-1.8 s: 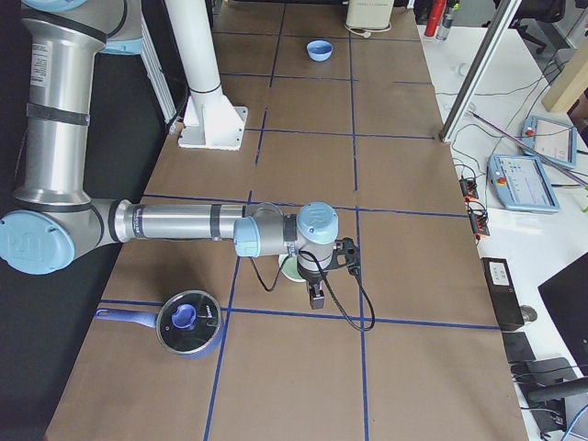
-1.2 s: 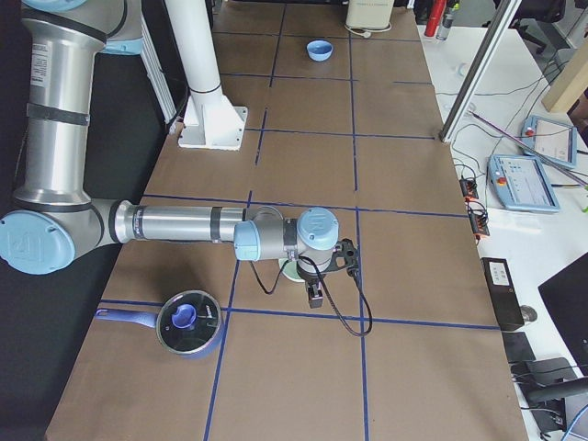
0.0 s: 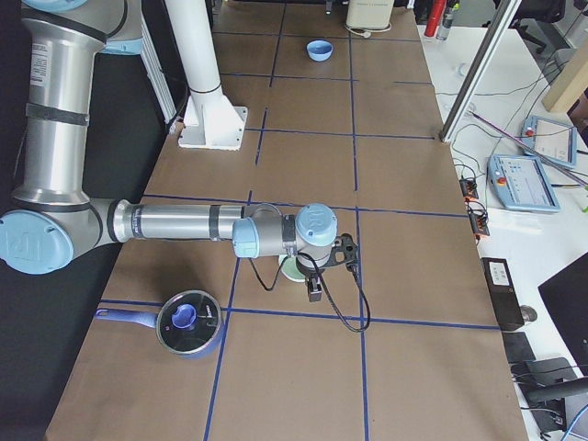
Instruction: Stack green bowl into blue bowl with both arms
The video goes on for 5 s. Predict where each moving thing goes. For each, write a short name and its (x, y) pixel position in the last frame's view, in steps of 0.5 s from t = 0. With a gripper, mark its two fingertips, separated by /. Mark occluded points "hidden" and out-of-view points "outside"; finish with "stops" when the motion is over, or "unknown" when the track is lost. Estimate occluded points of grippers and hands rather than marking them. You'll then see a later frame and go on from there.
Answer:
blue bowl: (320, 51) (320, 52) (320, 53) (319, 65) (316, 89) (314, 113) (313, 120) (312, 124) stops
robot's left gripper: (325, 24)/(324, 31) (316, 46)/(316, 52) (314, 54)/(314, 57) (323, 61)/(323, 61) (314, 98)/(315, 98) (309, 119)/(310, 119) (308, 121)/(309, 122) (307, 124)/(307, 124) (307, 123)/(307, 124) (310, 111)/(313, 116) (319, 100)/(323, 106)

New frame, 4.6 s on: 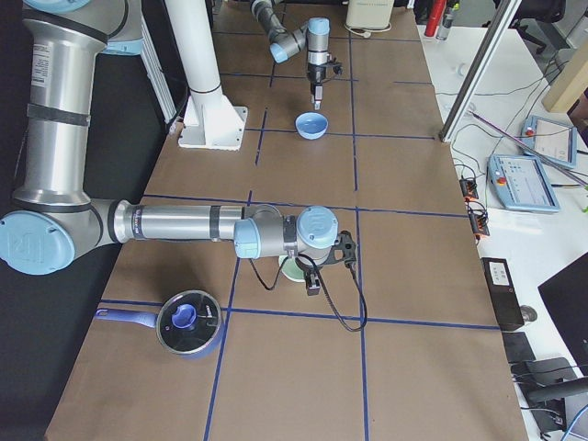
green bowl: (297, 265) hidden hidden hidden (310, 195) (311, 166) (312, 133) (312, 111) (312, 113) (312, 118) (312, 122)
robot's left gripper: (312, 108)/(315, 114) (319, 100)/(323, 106) (319, 100)/(323, 106) (319, 101)/(323, 106) (321, 98)/(326, 104) (331, 77)/(336, 79) stops
robot's right gripper: (305, 256)/(310, 287) (303, 264)/(305, 293) (300, 271)/(302, 297) (302, 268)/(303, 278) (315, 216)/(315, 217) (320, 141)/(320, 142) (308, 126)/(308, 127) (308, 128)/(308, 129) (309, 129)/(309, 130) (310, 127)/(308, 133) (314, 113)/(308, 132)

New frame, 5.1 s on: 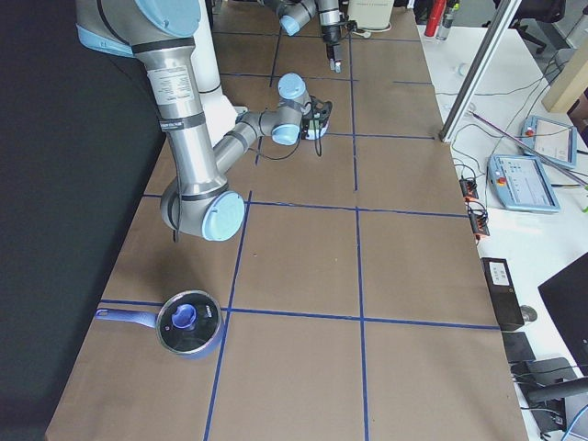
robot's left gripper: (332, 74)/(337, 76) (331, 69)/(334, 73) (336, 48)/(333, 54) (341, 17)/(335, 24) (332, 2)/(328, 7) outside/(328, 5) (327, 0)/(325, 7) (324, 1)/(322, 8) (325, 2)/(323, 8) outside/(323, 4) outside
robot's right gripper: (314, 116)/(307, 137) (328, 162)/(320, 186) (333, 227)/(331, 255) (323, 286)/(328, 318) (330, 281)/(337, 315) (326, 279)/(333, 313) (316, 273)/(321, 306) (311, 277)/(318, 309) (313, 273)/(320, 304) stops

